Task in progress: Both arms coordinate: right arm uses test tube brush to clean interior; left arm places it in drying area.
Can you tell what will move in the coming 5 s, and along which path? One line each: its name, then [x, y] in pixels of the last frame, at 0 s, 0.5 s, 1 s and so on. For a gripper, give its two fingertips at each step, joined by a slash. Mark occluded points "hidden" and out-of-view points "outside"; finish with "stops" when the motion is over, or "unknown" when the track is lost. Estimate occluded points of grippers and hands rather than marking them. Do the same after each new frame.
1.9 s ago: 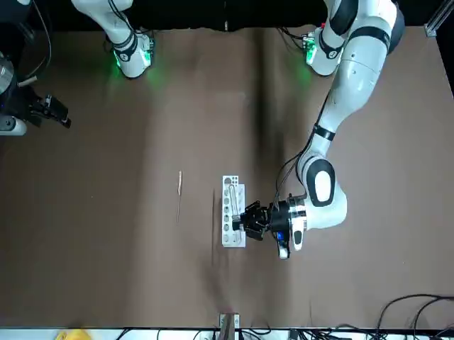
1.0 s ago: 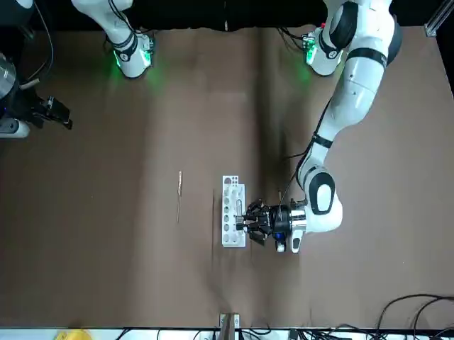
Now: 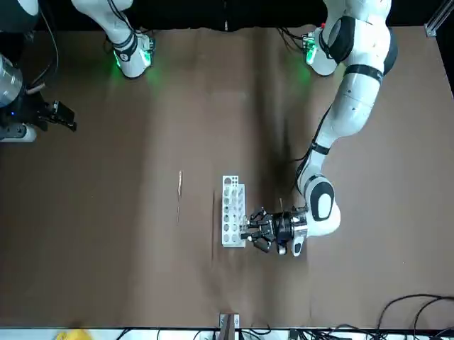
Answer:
left gripper: [75, 131]/[76, 125] [76, 134]/[77, 129] [77, 135]/[78, 130] [77, 135]/[79, 130] [78, 135]/[79, 130] [80, 135]/[81, 130] stops

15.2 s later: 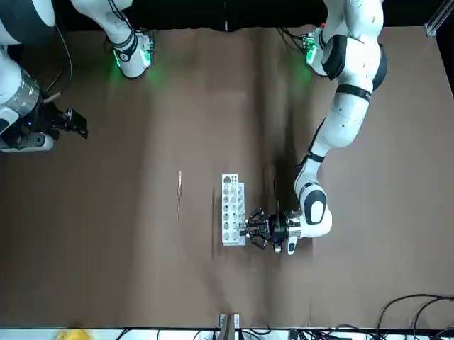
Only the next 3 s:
left gripper: [86, 138]/[87, 132] [86, 138]/[87, 132] [86, 138]/[87, 132] [84, 139]/[86, 133] [77, 133]/[78, 128] [72, 129]/[73, 124] [72, 129]/[74, 123]
right gripper: [240, 233]/[240, 225] [242, 240]/[241, 217] [248, 249]/[245, 218] [271, 242]/[271, 214] [317, 214]/[315, 198] [355, 184]/[351, 175] [370, 153]/[369, 142]

